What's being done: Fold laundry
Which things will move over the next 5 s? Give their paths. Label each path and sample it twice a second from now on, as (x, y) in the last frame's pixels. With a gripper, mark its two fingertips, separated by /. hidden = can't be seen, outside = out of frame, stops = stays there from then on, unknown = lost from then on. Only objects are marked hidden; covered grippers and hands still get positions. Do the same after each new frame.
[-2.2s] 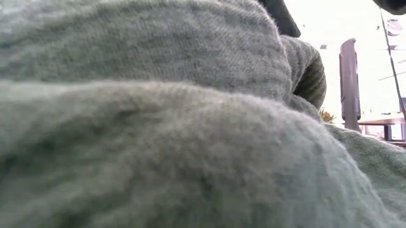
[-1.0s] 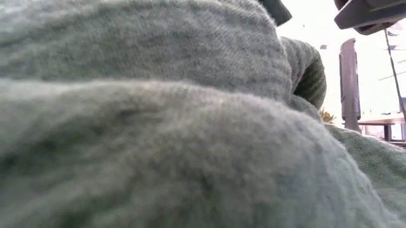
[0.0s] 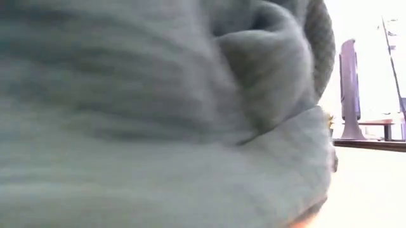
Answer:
dark green button-up shirt: (165, 111) (165, 111) (165, 111) (172, 115) (199, 127) (216, 127) (219, 127) (219, 127) (219, 127) (222, 126) (263, 115)
robot's left gripper: outside outside outside outside outside (160, 16)/outside outside outside outside outside outside
robot's right gripper: outside outside outside outside (320, 17)/(320, 17) (352, 9)/(345, 16) (304, 37)/(291, 54) (281, 78)/(274, 93) (294, 91)/(285, 108) (295, 80)/(295, 80) outside

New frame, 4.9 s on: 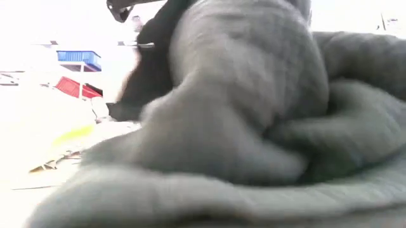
dark green button-up shirt: (244, 124) (339, 79) (328, 75) (324, 73) (326, 73) (324, 71) (243, 67) (230, 67) (250, 63) (267, 64) (275, 72)
robot's left gripper: outside outside outside outside (288, 3)/outside outside outside outside outside outside outside

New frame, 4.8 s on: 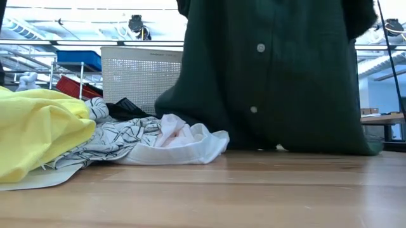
dark green button-up shirt: (273, 70) (278, 75) (266, 79) (265, 94) (268, 110) (270, 125) (270, 134) (270, 136) (270, 138) (270, 150) (270, 161)
robot's left gripper: outside outside outside outside (208, 24)/(208, 24) (212, 62)/(212, 62) (207, 54)/(207, 42) outside (392, 109)/outside (224, 169)/(208, 170) outside
robot's right gripper: outside outside outside outside (394, 23)/(394, 23) (392, 73)/(392, 73) (386, 78)/(387, 78) (384, 75)/(388, 78) (386, 64)/(392, 71) (389, 61)/(393, 69) outside/(400, 59)

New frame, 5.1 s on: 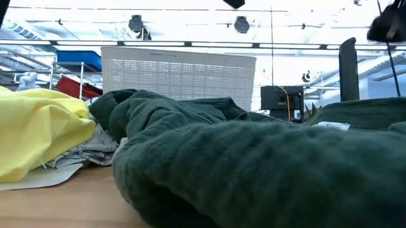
dark green button-up shirt: (270, 161) (270, 161) (270, 161) (272, 157) (273, 155) (273, 155) (272, 153) (270, 149) stops
robot's left gripper: outside outside outside outside outside outside (385, 78)/outside (216, 169)/(215, 179) (179, 99)/(174, 110) (208, 38)/(203, 26) (396, 59)/outside
robot's right gripper: outside outside outside outside outside (395, 143)/(395, 143) (320, 134)/(320, 134) (322, 121)/(322, 121) (404, 117)/(404, 117) (400, 116)/(400, 116) (397, 115)/(397, 115)

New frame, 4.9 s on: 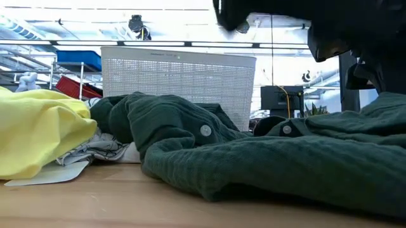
dark green button-up shirt: (270, 149) (270, 151) (270, 124) (282, 75) (312, 50) (318, 49) (304, 73) (316, 93) (325, 113) (325, 129) (324, 138)
robot's left gripper: (404, 8)/outside (333, 167)/(374, 191) (335, 108)/(337, 108) outside outside outside outside outside (280, 3)/(280, 2) (278, 68)/(279, 67) (249, 72)/(260, 58)
robot's right gripper: (398, 115)/(398, 115) (397, 115)/(397, 115) (376, 107)/(376, 107) outside outside outside outside outside outside outside outside

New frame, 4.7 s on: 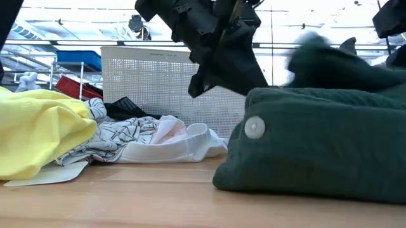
robot's left gripper: (263, 91)/(268, 86) outside (340, 0)/outside (306, 97)/(321, 92) (294, 75)/(307, 71) (240, 69)/(251, 69) outside outside outside outside outside
robot's right gripper: outside outside outside/(383, 17) outside/(356, 16) outside/(358, 25) outside outside/(380, 1) (351, 62)/(327, 72) (338, 97)/(317, 105) (379, 77)/(345, 91) (338, 111)/(317, 114)

